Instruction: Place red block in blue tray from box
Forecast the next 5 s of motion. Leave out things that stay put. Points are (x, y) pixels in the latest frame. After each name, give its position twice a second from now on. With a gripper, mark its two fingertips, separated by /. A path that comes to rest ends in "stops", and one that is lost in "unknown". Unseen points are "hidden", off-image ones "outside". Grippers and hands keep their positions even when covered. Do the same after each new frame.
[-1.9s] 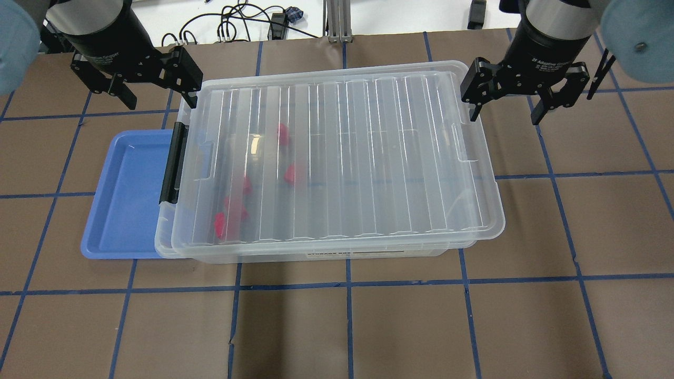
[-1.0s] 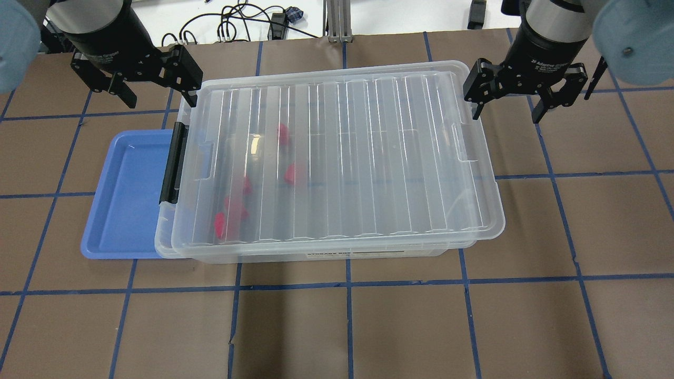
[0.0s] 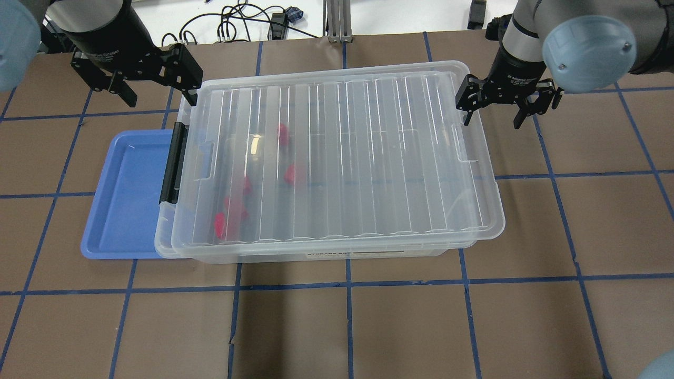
clear plastic lid: (335, 156) (335, 156) (344, 156) (366, 154) (385, 153) (405, 152) (414, 152) (421, 152) (428, 152) stops
robot's left gripper: (137, 103)/(193, 101) (137, 103)/(192, 101) (137, 103)/(192, 101) (137, 105)/(192, 103) (137, 104)/(193, 103) (137, 103)/(192, 102) (138, 103)/(193, 101) (139, 103)/(194, 102) (163, 107)/(213, 106) (203, 130)/(245, 126) (214, 146)/(254, 140)
robot's right gripper: (468, 122)/(514, 125) (468, 126)/(513, 128) (481, 125)/(526, 128) (501, 120)/(546, 123) (520, 119)/(565, 122) (542, 119)/(588, 118) (564, 120)/(610, 118) (567, 119)/(614, 116) (568, 120)/(614, 116) (569, 118)/(616, 115) (577, 107)/(627, 104)

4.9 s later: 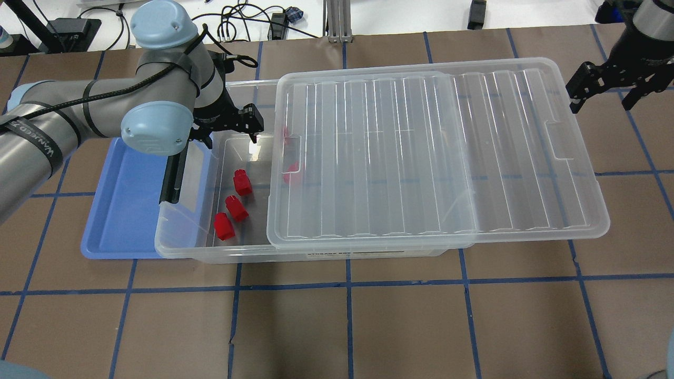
red block: (242, 182) (242, 182) (242, 182) (242, 182) (242, 182) (242, 182) (244, 180) (246, 177) (239, 163) (224, 144) (197, 133)
robot's left gripper: (213, 144)/(253, 138) (218, 161)/(257, 155) (223, 172)/(261, 165) (226, 174)/(264, 167) (227, 177)/(264, 171) (230, 180)/(266, 174) (237, 180)/(262, 177) (243, 177)/(256, 175) (236, 162)/(250, 160) (222, 141)/(237, 139) (193, 129)/(209, 127)
robot's right gripper: (575, 109)/(624, 106) (599, 85)/(656, 82) (603, 82)/(662, 79) (603, 85)/(661, 82) stops

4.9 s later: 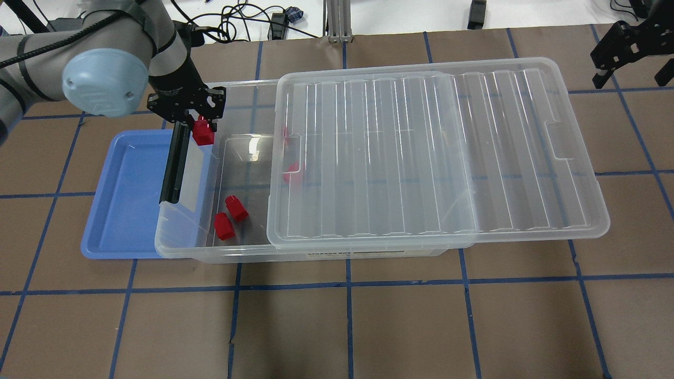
clear plastic lid: (428, 152) (428, 152) (428, 152) (428, 152) (428, 152) (428, 152) (428, 152) (427, 152) (424, 152) (410, 153) (392, 153)
red block: (202, 132) (159, 144) (122, 160) (141, 186) (153, 194) stops
robot's left gripper: (198, 130)/(214, 128) (143, 131)/(158, 130) (124, 161)/(137, 161) (141, 183)/(153, 183) (134, 177)/(155, 178) (113, 148)/(150, 152) (116, 111)/(160, 117) (127, 100)/(175, 106) (132, 96)/(184, 102) (136, 104)/(188, 109) (134, 108)/(187, 113)
robot's right gripper: (599, 84)/(656, 82) (597, 87)/(654, 85) (599, 88)/(656, 86) (600, 89)/(655, 87) (601, 107)/(651, 105) (592, 122)/(639, 120) (587, 128)/(634, 126) (582, 131)/(629, 130) (578, 130)/(624, 130) (564, 129)/(610, 130) (544, 127)/(591, 130)

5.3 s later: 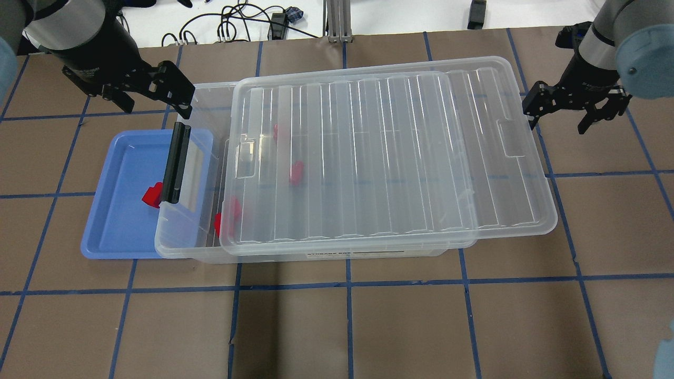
clear plastic lid: (379, 154) (359, 154) (348, 155) (341, 155) (338, 156) stops
robot's right gripper: (529, 126)/(576, 130) (510, 126)/(557, 130) (499, 126)/(545, 130) (494, 127)/(540, 130) (489, 126)/(535, 129) (486, 125)/(532, 128) (494, 112)/(542, 115) (508, 102)/(564, 105) (475, 119)/(532, 117) (476, 116)/(534, 114) (481, 114)/(540, 112)

